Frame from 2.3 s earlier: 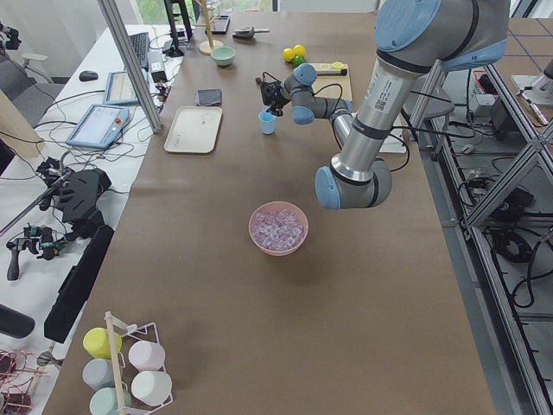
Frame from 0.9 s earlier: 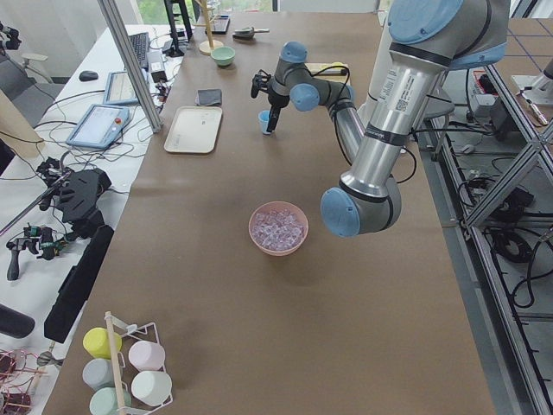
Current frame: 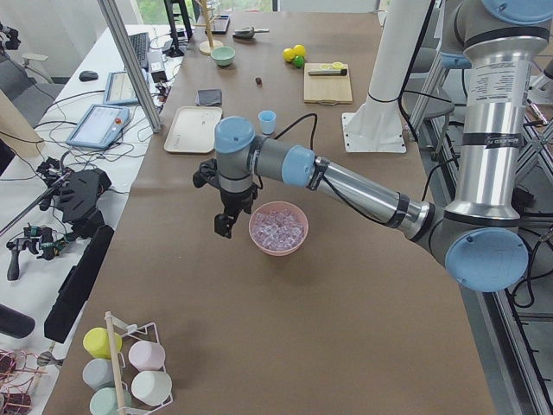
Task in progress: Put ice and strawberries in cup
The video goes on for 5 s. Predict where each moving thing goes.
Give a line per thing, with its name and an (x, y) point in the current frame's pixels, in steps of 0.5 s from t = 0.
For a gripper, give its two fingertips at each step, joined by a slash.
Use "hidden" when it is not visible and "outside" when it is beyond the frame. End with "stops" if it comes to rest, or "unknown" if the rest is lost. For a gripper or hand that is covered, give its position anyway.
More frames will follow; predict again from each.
small dark red strawberry: (258, 81) (258, 81) (258, 81) (258, 81) (258, 81) (258, 81) (258, 81) (258, 80) (258, 83) (260, 91) (262, 99)
robot's left gripper: (228, 237)/(247, 215) (250, 277)/(266, 249) (266, 291)/(283, 262) (273, 302)/(290, 274) stops
robot's right gripper: (282, 1)/outside (273, 7)/(272, 1) (258, 36)/(259, 28) (257, 66)/(258, 56) (253, 80)/(253, 71) (255, 83)/(256, 73) (257, 85)/(258, 76) (259, 85)/(259, 79) (255, 83)/(256, 80) (253, 88)/(253, 85) (260, 101)/(261, 99)

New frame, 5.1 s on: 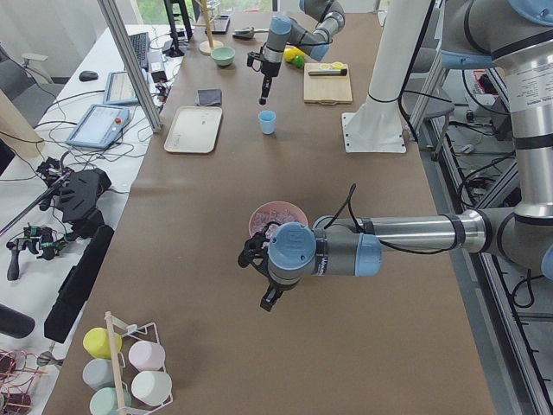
small dark red strawberry: (263, 101) (264, 105) (266, 112) (268, 120) stops
robot's left gripper: (271, 301)/(288, 273) (271, 301)/(289, 273) (271, 301)/(289, 273) (272, 306)/(289, 278) (278, 317)/(293, 287) (281, 319)/(295, 288) stops
robot's right gripper: (262, 105)/(262, 102) (264, 110)/(265, 106) (264, 112)/(266, 104) (265, 108)/(268, 99) (259, 86)/(263, 79) (254, 59)/(254, 49) (263, 29)/(259, 20) (278, 10)/(275, 1) (287, 6)/outside stops

